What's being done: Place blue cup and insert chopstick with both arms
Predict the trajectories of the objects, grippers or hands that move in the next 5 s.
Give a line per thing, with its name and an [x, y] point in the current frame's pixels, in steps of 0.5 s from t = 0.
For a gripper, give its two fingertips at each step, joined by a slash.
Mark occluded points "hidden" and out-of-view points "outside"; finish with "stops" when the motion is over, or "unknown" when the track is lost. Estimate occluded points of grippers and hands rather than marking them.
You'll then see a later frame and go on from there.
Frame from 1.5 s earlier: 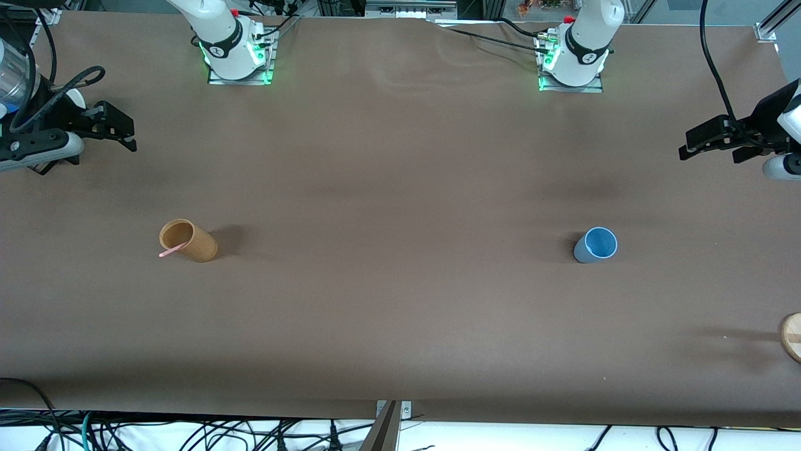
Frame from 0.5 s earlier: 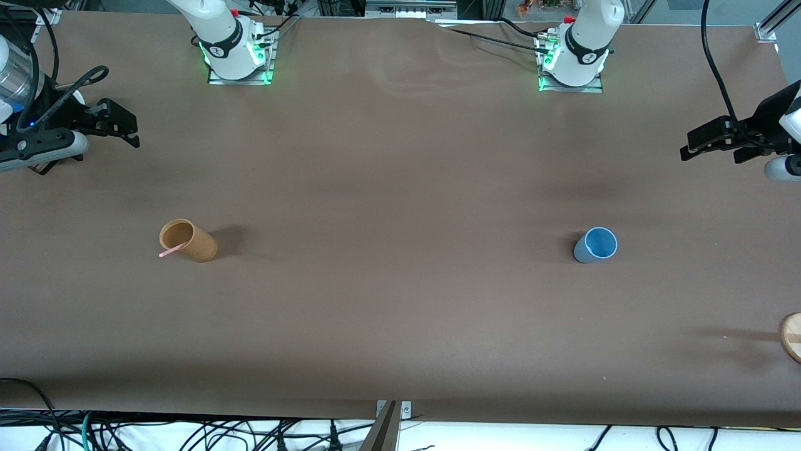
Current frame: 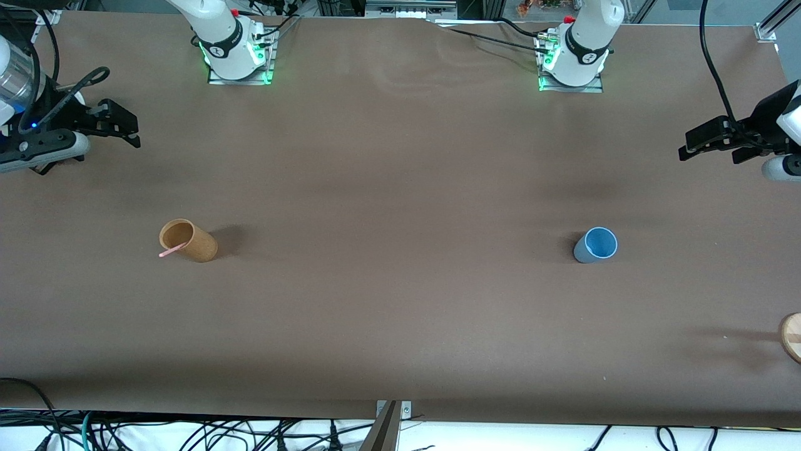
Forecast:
pink chopstick: [179, 247] [179, 247] [179, 247] [179, 247] [179, 247] [179, 247] [179, 247] [179, 247] [170, 244] [158, 241] [145, 237]
robot's left gripper: [682, 155]/[731, 158] [681, 155]/[730, 158] [681, 155]/[730, 158] [681, 155]/[730, 158] [680, 156]/[730, 159] [648, 193]/[692, 195] [574, 232]/[613, 234] [562, 253]/[599, 255] [564, 246]/[601, 248] [562, 239]/[598, 242] [569, 241]/[588, 242]
robot's right gripper: [84, 156]/[136, 144] [93, 160]/[143, 148] [95, 160]/[144, 148] [91, 164]/[140, 152] [123, 228]/[167, 218] [145, 249]/[185, 241] [154, 246]/[187, 238] [158, 250]/[183, 243] [169, 248]/[175, 246] [169, 249]/[172, 248] [132, 239]/[136, 238]

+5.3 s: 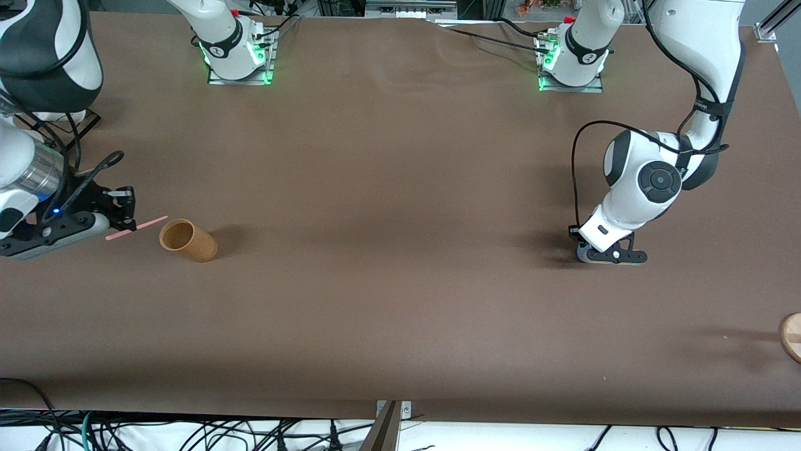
blue cup: [596, 244] hidden hidden hidden hidden [424, 229] stops
pink chopstick: [136, 228] [200, 216] [251, 206] [280, 205] [308, 205] [330, 204] hidden hidden [415, 236] stops
robot's left gripper: [582, 244]/[584, 244] [500, 241]/[502, 241] [411, 228]/[412, 227] [410, 235]/[414, 233] [398, 240]/[423, 227] [479, 229]/[522, 225] [659, 194]/[712, 187] [686, 157]/[739, 155] stops
robot's right gripper: [128, 229]/[132, 227] [191, 219]/[194, 218] [242, 207]/[246, 206] [261, 202]/[265, 202] [298, 204]/[301, 203] [336, 204]/[340, 204] [391, 210]/[394, 210] [405, 220]/[408, 220] [390, 223]/[410, 225] [318, 222]/[360, 229] [180, 213]/[229, 211]

